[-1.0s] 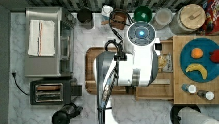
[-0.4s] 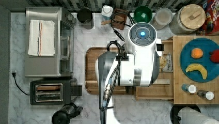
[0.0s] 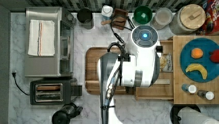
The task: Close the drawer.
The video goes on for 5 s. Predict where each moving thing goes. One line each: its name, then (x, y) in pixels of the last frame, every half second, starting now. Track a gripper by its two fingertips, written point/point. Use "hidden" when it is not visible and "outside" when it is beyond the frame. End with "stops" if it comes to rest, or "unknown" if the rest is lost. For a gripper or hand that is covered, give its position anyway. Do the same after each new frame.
wooden drawer with black handle: (154, 70) (154, 70) (154, 70) (154, 70) (154, 70) (156, 70) (157, 70) (161, 70) (170, 70) (179, 70) (185, 70)
small bag of potato chips: (158, 63) (158, 63) (158, 63) (158, 63) (158, 63) (159, 63) (161, 64) (164, 64) (173, 64) (182, 64) hidden
pale rectangular stick: (160, 82) (160, 82) (160, 82) (160, 82) (160, 82) (162, 82) (164, 82) (167, 82) (176, 82) hidden hidden
gripper: (135, 62)/(128, 57) (126, 66)/(112, 58) (110, 64)/(104, 62) (108, 70)/(106, 69) (111, 67)/(108, 67) (119, 72)/(116, 72) (127, 75)/(124, 75) (132, 74)/(129, 75) (142, 71)/(140, 71) (152, 70)/(149, 70) (161, 68)/(159, 69)

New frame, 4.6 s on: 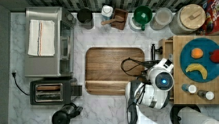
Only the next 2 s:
wooden drawer with black handle: (180, 70) (186, 70) (190, 70) stops
gripper: (154, 70)/(151, 70) (163, 68)/(160, 68) stops

